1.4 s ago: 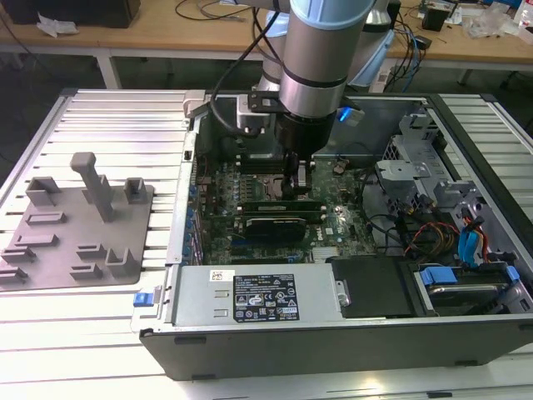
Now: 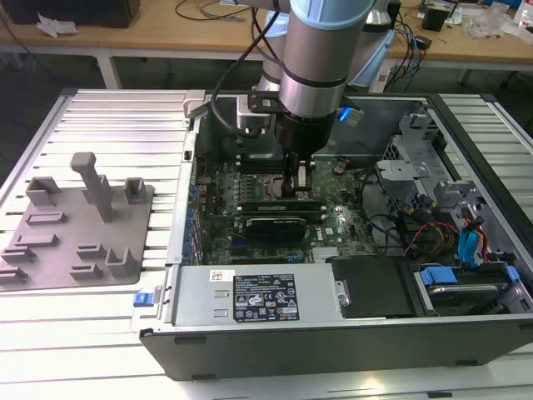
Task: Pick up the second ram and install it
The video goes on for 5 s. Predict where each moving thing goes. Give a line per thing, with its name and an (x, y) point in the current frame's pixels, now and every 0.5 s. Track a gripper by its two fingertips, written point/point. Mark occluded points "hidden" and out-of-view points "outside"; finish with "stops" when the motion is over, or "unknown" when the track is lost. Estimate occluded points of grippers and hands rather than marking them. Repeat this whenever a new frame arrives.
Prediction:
gripper: (285, 204)/(285, 204) (285, 204)/(285, 204) (291, 204)/(291, 204) (304, 204)/(304, 204) (315, 204)/(315, 204) (317, 204)/(317, 204) (317, 206)/(317, 206) (316, 207)/(316, 207) stops

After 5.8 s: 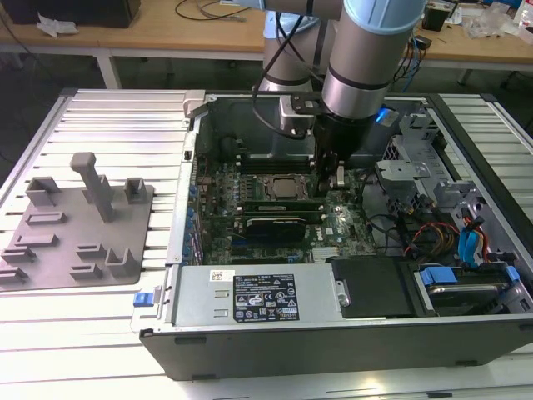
gripper: (316, 205)/(316, 205) (315, 203)/(315, 203) (287, 203)/(287, 203) (268, 203)/(268, 203) (264, 204)/(264, 204) (263, 206)/(263, 206) (262, 209)/(262, 209) (262, 210)/(262, 210) (262, 211)/(262, 211) (262, 211)/(262, 211) (263, 200)/(263, 200)

